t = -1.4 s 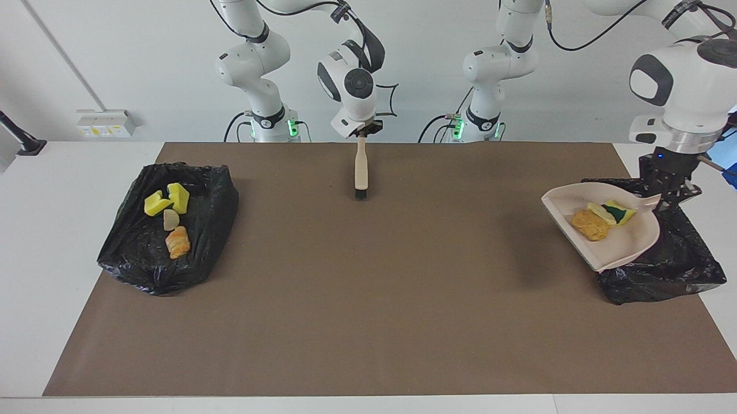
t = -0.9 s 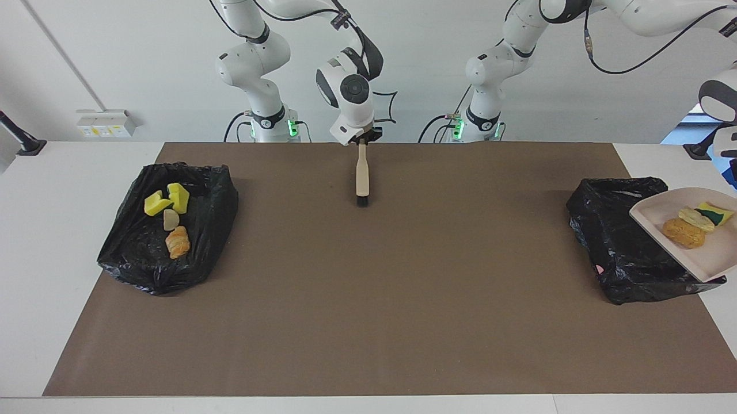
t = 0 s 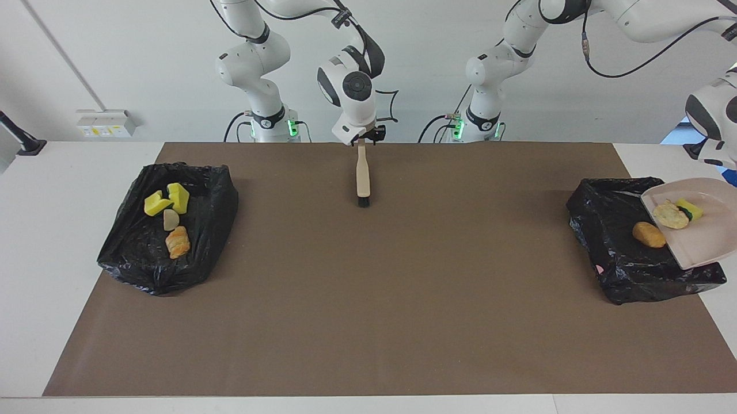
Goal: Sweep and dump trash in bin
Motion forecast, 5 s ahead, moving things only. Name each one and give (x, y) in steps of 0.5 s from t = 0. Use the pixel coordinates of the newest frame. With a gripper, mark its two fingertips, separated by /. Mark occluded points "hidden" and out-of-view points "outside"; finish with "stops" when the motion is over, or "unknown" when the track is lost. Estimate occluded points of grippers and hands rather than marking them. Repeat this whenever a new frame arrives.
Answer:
beige dustpan: (699, 220) (695, 214) (689, 211) (605, 235) (509, 260) (444, 264) (419, 265) (387, 281) (371, 284) (362, 284) (363, 285)
orange fried food piece: (648, 235) (635, 241) (625, 245) hidden (625, 245) stops
pale yellow food piece: (670, 215) (643, 223) (623, 229) hidden (623, 229) stops
yellow and green sponge: (687, 210) (661, 217) (643, 222) stops
robot's left gripper: outside outside outside (650, 207)/(660, 217) (542, 225)/(552, 233) (455, 221)/(466, 226) (408, 224)/(420, 226) (378, 241)/(390, 242) (364, 243)/(376, 243) (356, 244)/(367, 244) (359, 247)/(372, 247)
robot's right gripper: (352, 148)/(379, 146) (327, 170)/(357, 170) (291, 183)/(326, 184) (234, 164)/(274, 168) (193, 135)/(234, 143) (130, 116)/(172, 124) (137, 131)/(178, 137) (142, 135)/(183, 140) (153, 134)/(194, 138) stops

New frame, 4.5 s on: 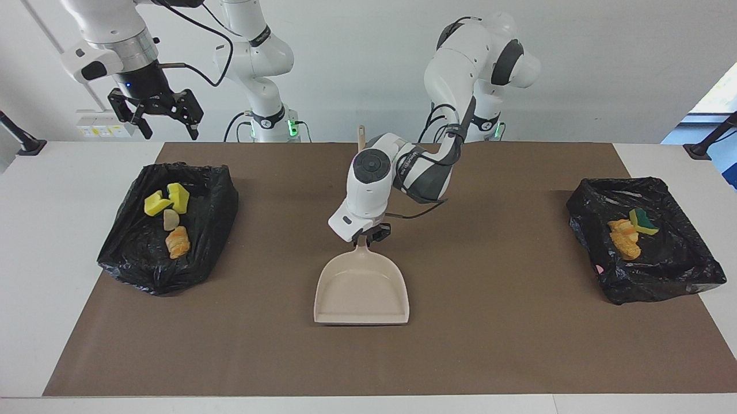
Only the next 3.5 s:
robot's left gripper: (356, 244)/(367, 245) (359, 247)/(373, 247) (358, 239)/(392, 241) (409, 223)/(446, 223) (479, 197)/(519, 198) (549, 167)/(593, 171) (560, 125)/(604, 131) (562, 116)/(607, 122)

